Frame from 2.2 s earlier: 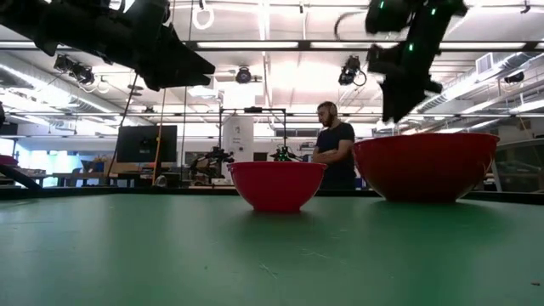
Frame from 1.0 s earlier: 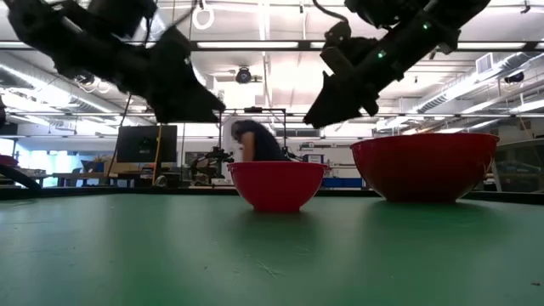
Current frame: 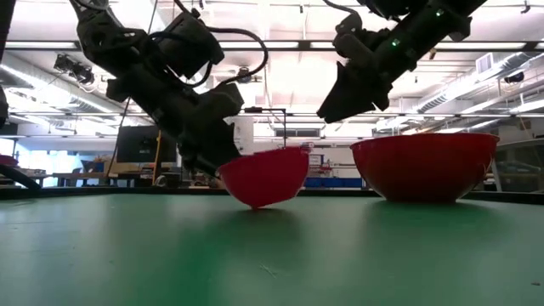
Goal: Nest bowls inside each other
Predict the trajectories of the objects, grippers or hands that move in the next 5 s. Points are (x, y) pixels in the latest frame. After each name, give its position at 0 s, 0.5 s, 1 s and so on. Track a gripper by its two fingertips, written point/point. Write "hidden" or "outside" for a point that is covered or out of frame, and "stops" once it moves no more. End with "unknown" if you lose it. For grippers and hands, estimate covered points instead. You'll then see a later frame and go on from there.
small red bowl: (265, 177) (270, 174) (281, 165) (302, 135) (307, 126) (304, 126) (305, 125) (330, 128) (362, 103) (397, 130) hidden
robot's left gripper: (246, 184)/(252, 180) (259, 169)/(260, 168) (276, 146)/(276, 146) (295, 116)/(296, 115) (296, 110)/(296, 109) (292, 113)/(292, 112) (293, 111)/(293, 111) (291, 112)/(297, 108) (284, 97)/(291, 91) (263, 100)/(270, 94) (258, 80)/(264, 73)
robot's right gripper: (317, 116)/(325, 122) (320, 127)/(325, 133) (322, 120)/(327, 124) (330, 105)/(335, 111) (327, 103)/(332, 107) (316, 103)/(322, 107) (314, 122)/(319, 123) (330, 125)/(330, 125) (358, 105)/(358, 106) (405, 129)/(405, 130) (417, 146)/(418, 146)

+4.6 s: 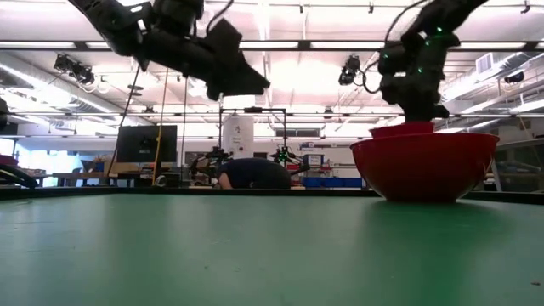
robot's left gripper: (263, 92)/(269, 86) (258, 81)/(263, 74) (256, 88)/(261, 81) (259, 79)/(264, 72) (258, 80)/(263, 73) (258, 80)/(263, 73) (250, 55)/(254, 48) (215, 20)/(214, 14) (185, 34)/(185, 34) (166, 18)/(165, 18) (147, 37)/(147, 37)
robot's right gripper: (408, 138)/(409, 138) (420, 146)/(421, 147) (428, 158)/(429, 158) (425, 162)/(426, 162) (425, 163)/(429, 164) (420, 161)/(436, 165) (407, 107)/(417, 115) (371, 29)/(370, 36) (345, 28)/(345, 29) (369, 8)/(369, 8) (420, 20)/(420, 20)

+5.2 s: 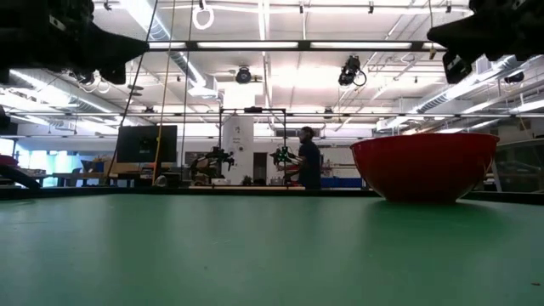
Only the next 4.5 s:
robot's left gripper: (146, 46)/(146, 46) (145, 56)/(145, 56) (145, 54)/(145, 54) (145, 54)/(145, 54) (145, 58)/(145, 58) stops
robot's right gripper: (427, 36)/(427, 36) (431, 60)/(431, 60) (432, 63)/(432, 63) (431, 71)/(429, 73) stops

